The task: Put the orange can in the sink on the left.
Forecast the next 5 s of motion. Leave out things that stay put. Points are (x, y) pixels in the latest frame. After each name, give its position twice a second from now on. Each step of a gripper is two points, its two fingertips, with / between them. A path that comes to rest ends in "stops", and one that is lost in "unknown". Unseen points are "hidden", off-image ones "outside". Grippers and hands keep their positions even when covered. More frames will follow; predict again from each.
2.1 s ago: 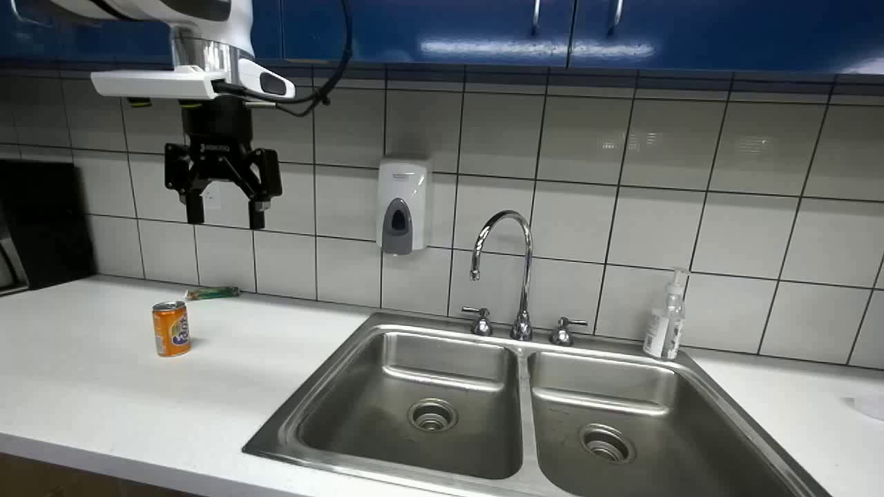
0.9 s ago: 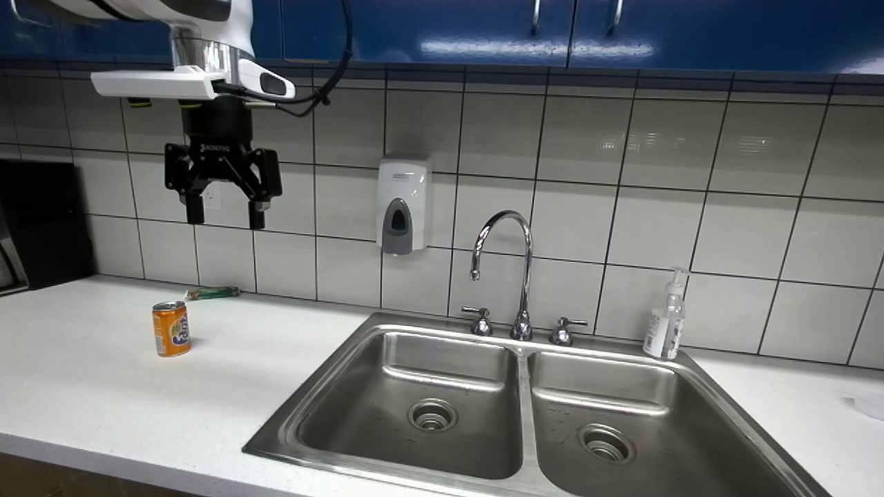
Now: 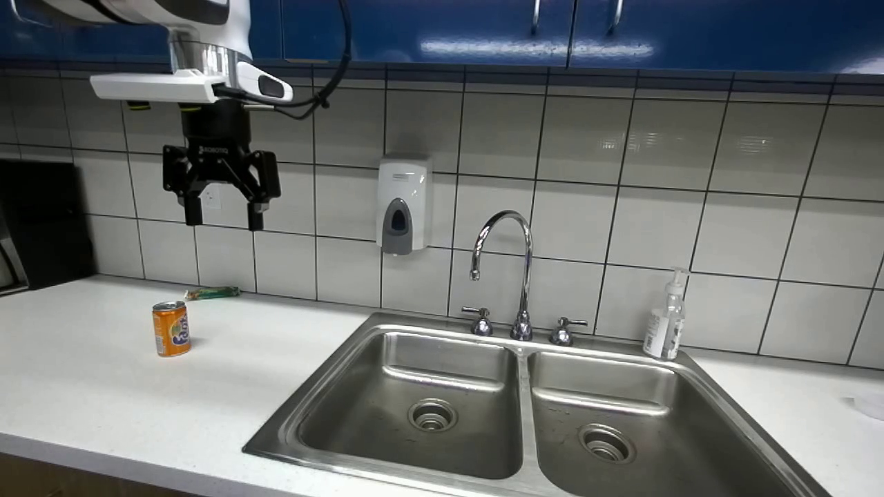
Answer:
gripper: (257, 229)/(198, 226) (253, 237)/(194, 235) (237, 251)/(177, 251) (222, 260)/(162, 263) (208, 266)/(149, 269) (190, 272)/(131, 276) (184, 285)/(126, 289) (185, 294)/(129, 298) (182, 303)/(127, 308) (188, 311)/(136, 315) (192, 314)/(141, 319)

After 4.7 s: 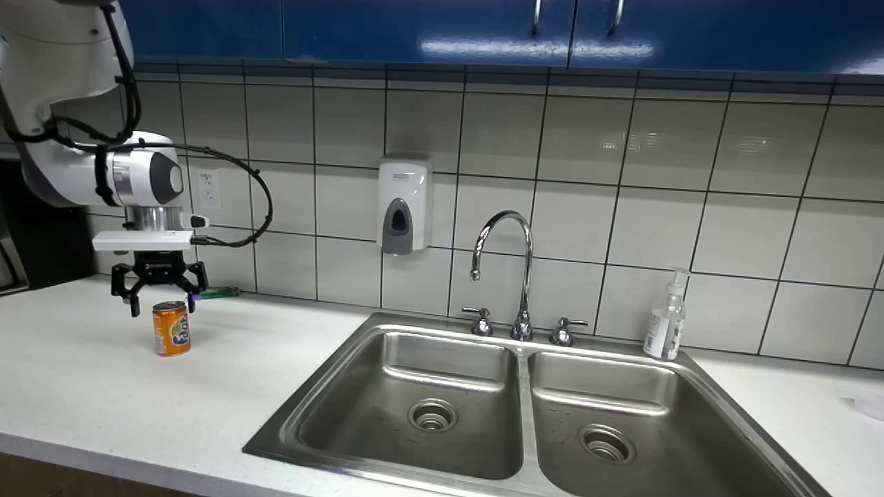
orange soda can: (171, 329) (171, 329) (171, 329) (171, 329) (171, 321) (182, 311) (202, 307) (225, 306) (254, 307) (286, 310) (312, 315)
gripper: (190, 312)/(138, 316) (193, 317)/(142, 321) (190, 326)/(149, 329) (188, 328)/(154, 331) (187, 321)/(154, 324) (195, 311)/(162, 314) (216, 307)/(184, 310) (238, 307)/(207, 309) (268, 310)/(237, 310) (301, 311)/(271, 310) (326, 316)/(296, 314)

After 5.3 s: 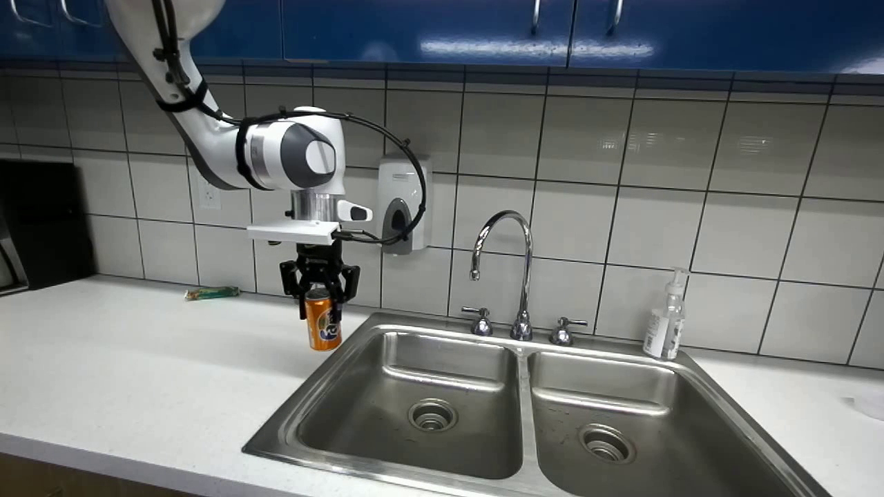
orange soda can: (323, 319) (337, 333) (344, 344) (364, 359) (381, 373) (382, 388) (382, 403) (382, 417) (380, 428) (379, 435) (378, 436)
gripper: (336, 322)/(306, 320) (350, 335)/(320, 331) (357, 347)/(328, 342) (378, 365)/(349, 358) (396, 377)/(368, 369) (405, 381)/(379, 374) (399, 402)/(372, 394) (395, 420)/(368, 412) (395, 433)/(368, 425) (393, 444)/(366, 435) (392, 446)/(365, 436)

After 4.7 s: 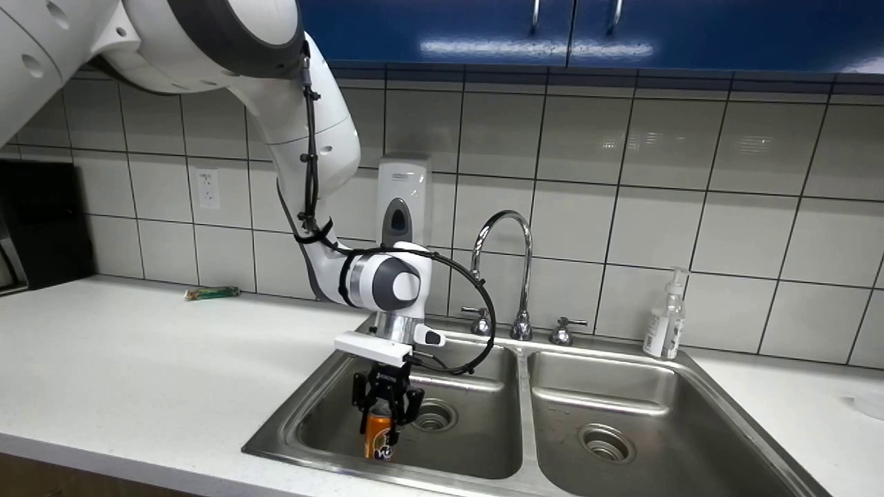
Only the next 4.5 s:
gripper: (392, 445)/(365, 436) (392, 446)/(365, 436) (398, 446)/(358, 432) (398, 445)/(358, 430) (402, 426)/(362, 413) (402, 403)/(362, 390) (389, 372)/(348, 361) (363, 353)/(320, 345) (333, 339)/(287, 335) (306, 330)/(257, 330)

